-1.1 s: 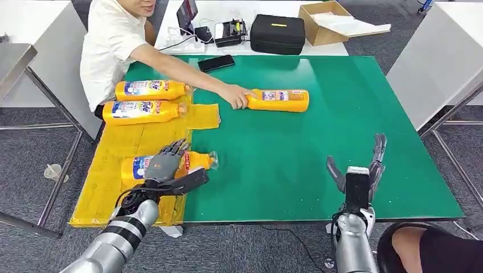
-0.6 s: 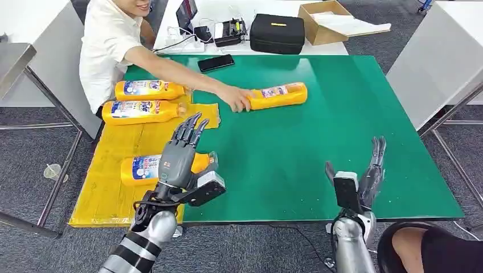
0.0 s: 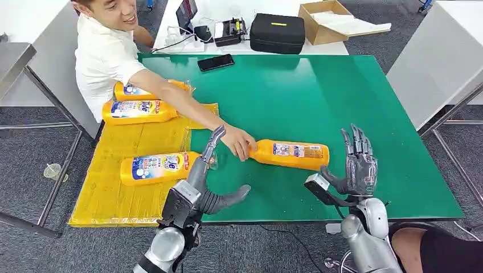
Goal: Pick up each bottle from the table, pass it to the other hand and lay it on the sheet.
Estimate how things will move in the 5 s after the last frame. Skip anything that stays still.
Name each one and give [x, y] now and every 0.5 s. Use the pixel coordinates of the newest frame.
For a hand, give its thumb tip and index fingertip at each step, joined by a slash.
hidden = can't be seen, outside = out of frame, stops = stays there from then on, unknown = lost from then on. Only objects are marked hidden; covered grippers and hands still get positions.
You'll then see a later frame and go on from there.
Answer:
orange detergent bottle: [288, 154] [288, 155] [288, 155] [288, 155] [288, 155] [288, 155] [288, 154] [290, 152] [295, 148] [290, 144] [274, 135]
orange detergent bottle: [168, 167] [168, 167] [157, 140] [153, 129] stops
left robot hand: [250, 187]/[224, 128] [251, 186]/[223, 126] [253, 186]/[227, 126] [256, 186]/[230, 125] [258, 185]/[233, 124] [260, 184]/[235, 123] [260, 183]/[235, 122] [261, 182]/[236, 121] [261, 182]/[236, 122] [258, 182]/[233, 127] [250, 180]/[223, 132]
right robot hand: [322, 167]/[343, 129] [318, 173]/[334, 134] [309, 173]/[318, 136] [302, 173]/[309, 138] [297, 171]/[304, 140] [291, 166]/[305, 135] [289, 166]/[301, 134] [291, 165]/[301, 134] [298, 162]/[308, 136] [296, 163]/[305, 138] [280, 162]/[291, 131]
person's right hand: [256, 147]/[247, 158] [223, 146]/[217, 161] [196, 125]/[189, 142] [168, 89]/[165, 102] [140, 41]/[143, 47] outside outside outside outside outside outside

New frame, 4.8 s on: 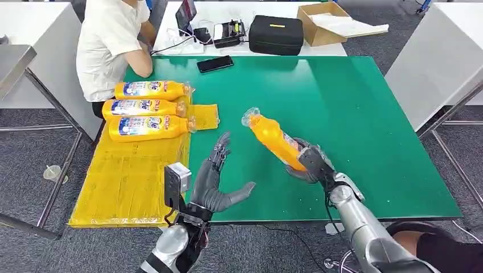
orange detergent bottle: [278, 142] [267, 124] [240, 138] [217, 146] [214, 142] [214, 143] [214, 145] [204, 154] [179, 172] [162, 171] [158, 170]
left robot hand: [254, 183]/[229, 133] [242, 174]/[214, 130] [238, 168]/[204, 128] [236, 164]/[195, 134] [234, 160]/[194, 132] [233, 160]/[195, 131] [232, 159]/[197, 130] [221, 165]/[199, 137] [195, 181]/[203, 155] [178, 181]/[185, 155] [174, 179]/[181, 152]
right robot hand: [287, 167]/[295, 139] [270, 153]/[285, 119] [245, 170]/[256, 132] [229, 182]/[233, 138] [231, 178]/[236, 133] [241, 172]/[252, 128] [252, 166]/[267, 122] [286, 161]/[315, 124] [357, 158]/[413, 137] [339, 152]/[392, 130] [337, 152]/[389, 129]

